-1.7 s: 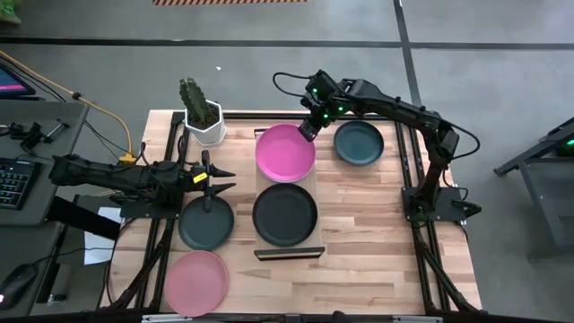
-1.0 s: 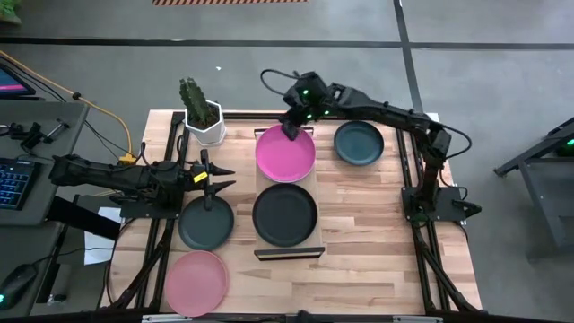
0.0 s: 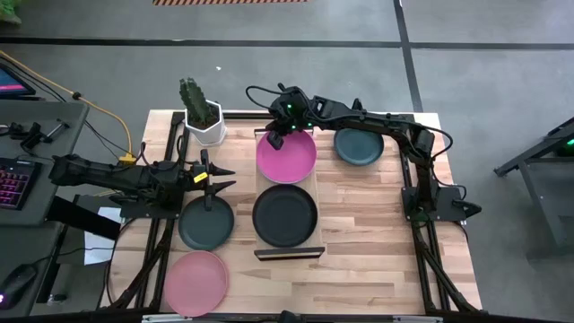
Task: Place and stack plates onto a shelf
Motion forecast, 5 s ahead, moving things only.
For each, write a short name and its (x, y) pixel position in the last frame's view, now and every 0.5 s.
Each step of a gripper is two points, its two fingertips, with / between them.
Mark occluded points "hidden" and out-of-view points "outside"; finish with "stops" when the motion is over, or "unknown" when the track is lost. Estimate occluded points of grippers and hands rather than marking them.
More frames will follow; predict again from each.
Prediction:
robot's left gripper: (235, 174)/(236, 181) (235, 174)/(236, 181) (235, 173)/(236, 180) (235, 171)/(236, 178) (234, 169)/(236, 176) (234, 169)/(236, 177) (234, 169)/(236, 177) (242, 184)/(242, 191) (233, 243)/(229, 250) (227, 264)/(223, 271) (226, 262)/(223, 269)
robot's right gripper: (267, 129)/(267, 129) (268, 131)/(268, 131) (273, 126)/(273, 126) (317, 135)/(317, 135) (331, 147)/(331, 147) (330, 151)/(330, 151) stops

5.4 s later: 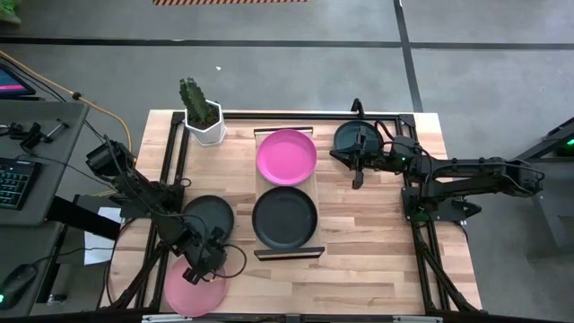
light pink plate: (196, 284) (201, 290) (205, 296) (252, 232) (280, 208) (284, 214) stops
robot's left gripper: (221, 260)/(217, 266) (221, 262)/(220, 262) (220, 268)/(220, 268) (245, 197)/(245, 197) (267, 178)/(267, 178) (268, 187)/(268, 187) (267, 189)/(267, 190) (267, 188)/(268, 190) (267, 179)/(269, 186) (249, 149)/(251, 158) (249, 168)/(249, 177)

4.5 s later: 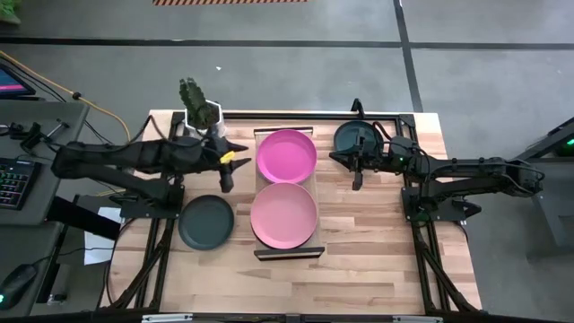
teal plate: (359, 143) (359, 143) (359, 143) (359, 143) (359, 143) (359, 143) (360, 141) (361, 140) (362, 138) (356, 137) (336, 139)
robot's left gripper: (249, 149)/(251, 158) (249, 168)/(249, 177) stops
robot's right gripper: (329, 155)/(329, 155) (329, 154)/(329, 154) (329, 152)/(329, 152) (331, 150)/(331, 150) (349, 151)/(353, 147) (342, 161)/(347, 156) (344, 165)/(348, 160) (345, 163)/(350, 158) (347, 154)/(347, 153) (345, 149)/(345, 149) (328, 148)/(328, 148)

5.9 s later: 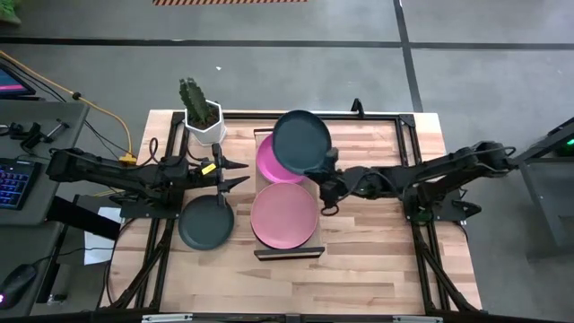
teal plate: (301, 142) (295, 146) (291, 149) (288, 153) stops
robot's right gripper: (305, 173)/(305, 173) (302, 172)/(302, 172) (300, 176)/(300, 176) (300, 177)/(300, 177) (297, 179)/(296, 177) (298, 171)/(297, 166) (298, 174)/(297, 169) (299, 177)/(298, 168) (304, 179)/(303, 164) (296, 185)/(296, 175) (286, 188)/(286, 188)

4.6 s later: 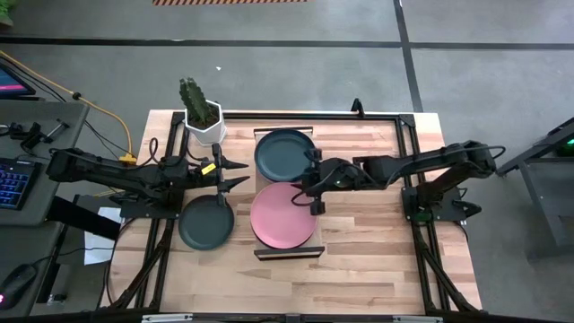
robot's right gripper: (292, 184)/(292, 181) (286, 186)/(286, 186) (283, 183)/(283, 183) (284, 179)/(284, 179) (286, 178)/(286, 178) (284, 171)/(284, 171) (300, 166)/(300, 166) (326, 162)/(326, 162) (331, 155)/(331, 155) stops

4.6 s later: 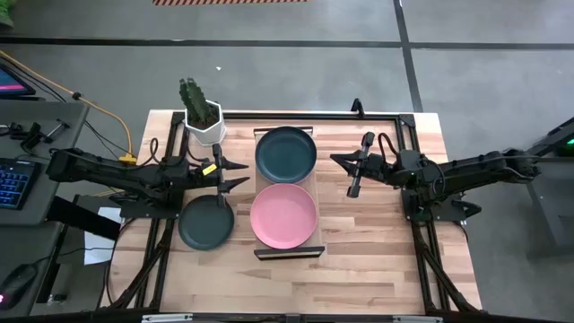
dark grey-green plate: (206, 223) (206, 223) (206, 223) (206, 223) (206, 223) (208, 222) (212, 219) (213, 219) (213, 219) (214, 215) (220, 222)
robot's left gripper: (249, 168)/(250, 178) (249, 168)/(250, 178) (245, 174)/(246, 183) (231, 197)/(232, 204) (232, 206)/(230, 214) (229, 205)/(227, 213) (233, 203)/(230, 210) (237, 198)/(234, 206) (235, 194)/(232, 202) (237, 197)/(234, 204) (235, 199)/(234, 201)

